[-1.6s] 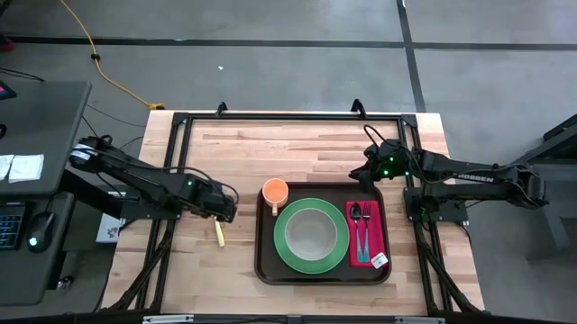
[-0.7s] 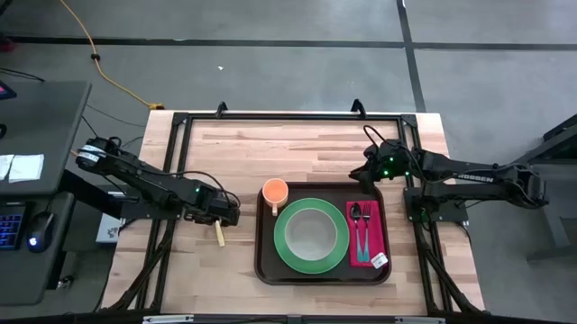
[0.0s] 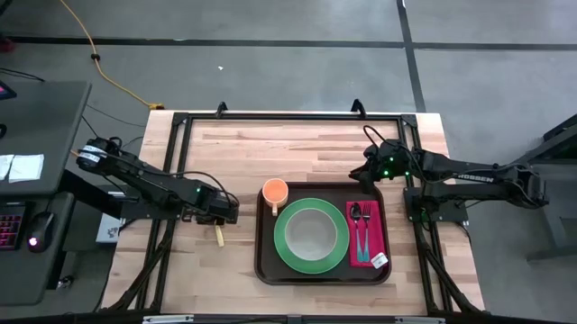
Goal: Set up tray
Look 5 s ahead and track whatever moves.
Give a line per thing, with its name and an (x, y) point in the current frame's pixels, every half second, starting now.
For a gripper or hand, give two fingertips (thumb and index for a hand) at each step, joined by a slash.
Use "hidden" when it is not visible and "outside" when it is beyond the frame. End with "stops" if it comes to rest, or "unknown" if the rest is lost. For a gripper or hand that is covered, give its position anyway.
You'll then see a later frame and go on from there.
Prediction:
knife with cream handle: (217, 219) (217, 219) (217, 220) (219, 217) (222, 212) (228, 205) (238, 195) (247, 185) (255, 175) (275, 165) (298, 152)
robot's left gripper: (212, 225)/(220, 226) (215, 225)/(218, 226) (216, 224)/(218, 224) (217, 223)/(219, 223) (220, 218)/(222, 218) (226, 210)/(228, 210) (237, 203)/(239, 203) (248, 194)/(249, 194) (254, 180)/(256, 181) (273, 173)/(275, 173) (296, 158)/(298, 159)
robot's right gripper: (348, 176)/(350, 173) (348, 176)/(350, 173) (348, 175)/(350, 173) (348, 175)/(350, 173) (348, 175)/(350, 173) (347, 174)/(349, 171) (344, 170)/(345, 167) (340, 168)/(341, 166) (338, 168)/(338, 165) (325, 179)/(324, 177) (323, 179)/(322, 175)

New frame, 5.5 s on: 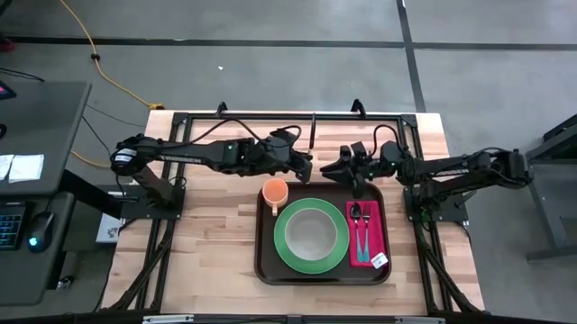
knife with cream handle: (311, 148) (315, 147) (318, 148) (320, 149) (318, 150) (316, 151) (318, 152) (324, 154) (339, 158) (357, 167) (365, 169)
robot's left gripper: (309, 155)/(311, 156) (314, 152)/(315, 153) (319, 155)/(320, 156) (319, 155)/(320, 156) (316, 156)/(318, 158) (315, 156)/(316, 157) (314, 156)/(316, 157) (311, 160)/(312, 161) (307, 163)/(309, 164) (296, 171)/(297, 172) (282, 168)/(283, 169)
robot's right gripper: (323, 174)/(322, 171) (323, 174)/(321, 166) (322, 172)/(321, 163) (310, 173)/(309, 164) (307, 171)/(306, 163) (306, 167)/(307, 163) (307, 165)/(307, 165) (312, 165)/(312, 165) (328, 172)/(328, 172) (346, 182)/(346, 182) (356, 184)/(355, 183)

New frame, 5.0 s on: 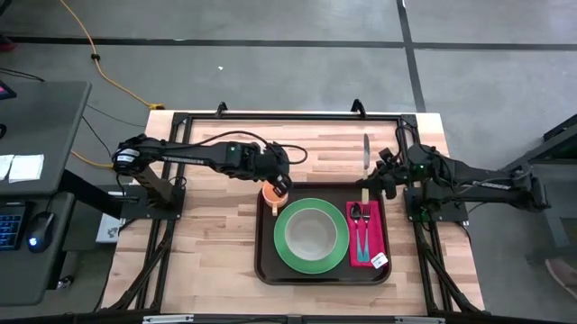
knife with cream handle: (365, 169) (367, 177) (368, 183) (369, 189) (367, 198) (369, 207) (372, 214) (375, 211) (380, 207) (383, 207) (386, 206)
robot's left gripper: (282, 168)/(283, 169) (263, 158)/(265, 159) (255, 162)/(257, 164) (260, 172)/(261, 174) (255, 176)/(256, 178) (247, 176)/(247, 177) (242, 178)/(243, 180) stops
robot's right gripper: (356, 184)/(355, 183) (358, 191)/(358, 191) (359, 197)/(359, 197) (360, 203)/(360, 202) (358, 212)/(358, 212) (362, 224)/(362, 224) (364, 230)/(365, 230) (367, 225)/(367, 225) (373, 223)/(373, 223) (376, 227)/(376, 227) (380, 226)/(381, 226)

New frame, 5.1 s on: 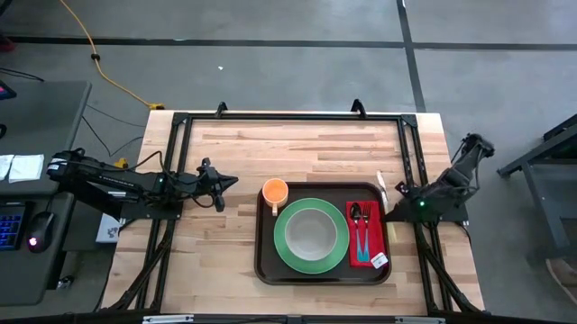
knife with cream handle: (387, 206) (385, 209) (385, 221) (383, 224) (380, 227) (378, 228) (376, 229) (373, 229) (371, 230) stops
robot's right gripper: (380, 222)/(380, 222) (379, 222)/(379, 222) (382, 236)/(382, 237) (380, 241)/(380, 241) (378, 240)/(378, 240) (375, 242)/(376, 242) (372, 240)/(373, 240) (369, 243)/(370, 243) (366, 244)/(369, 245) (368, 248)/(372, 249) (369, 248)/(370, 248)

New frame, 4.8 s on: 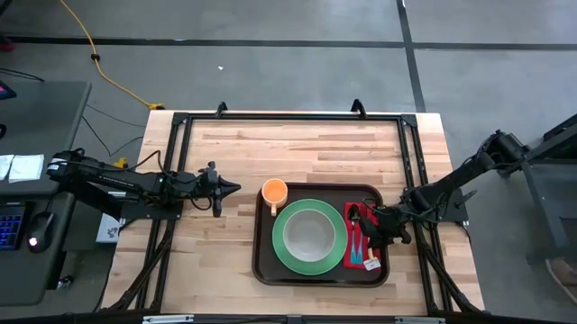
robot's left gripper: (241, 186)/(241, 188) (241, 187)/(241, 189) (241, 187)/(241, 189) (241, 186)/(242, 188) (241, 187)/(242, 189) (242, 189)/(242, 191) (242, 191)/(242, 193) (242, 194)/(242, 195) (242, 196)/(242, 198) (238, 195)/(237, 197) (236, 198)/(236, 200)
robot's right gripper: (368, 248)/(370, 249) (369, 248)/(370, 248) (371, 249)/(372, 249) (372, 250)/(373, 250) (374, 250)/(374, 250) (368, 240)/(368, 240) (366, 230)/(366, 230) (369, 219)/(369, 219) (374, 209)/(374, 209) (380, 198)/(380, 198) (393, 222)/(393, 222)

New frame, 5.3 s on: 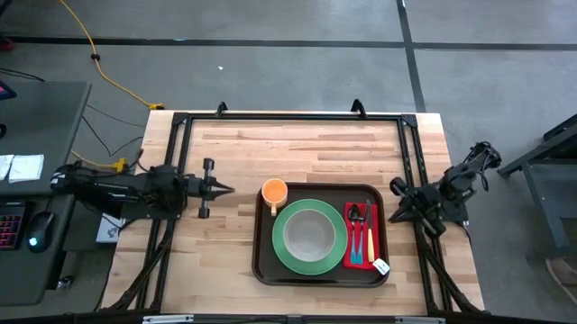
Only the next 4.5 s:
human hand: outside outside outside outside outside outside outside (2, 246)/(19, 230) (11, 241)/(29, 226) (18, 237)/(35, 220)
robot's left gripper: (235, 192)/(235, 194) (232, 186)/(232, 189) (234, 186)/(233, 189) (233, 186)/(233, 189) (233, 173)/(234, 176) (234, 178)/(234, 180) stops
robot's right gripper: (392, 222)/(392, 222) (387, 223)/(387, 223) (374, 212)/(374, 212) (372, 208)/(372, 208) stops

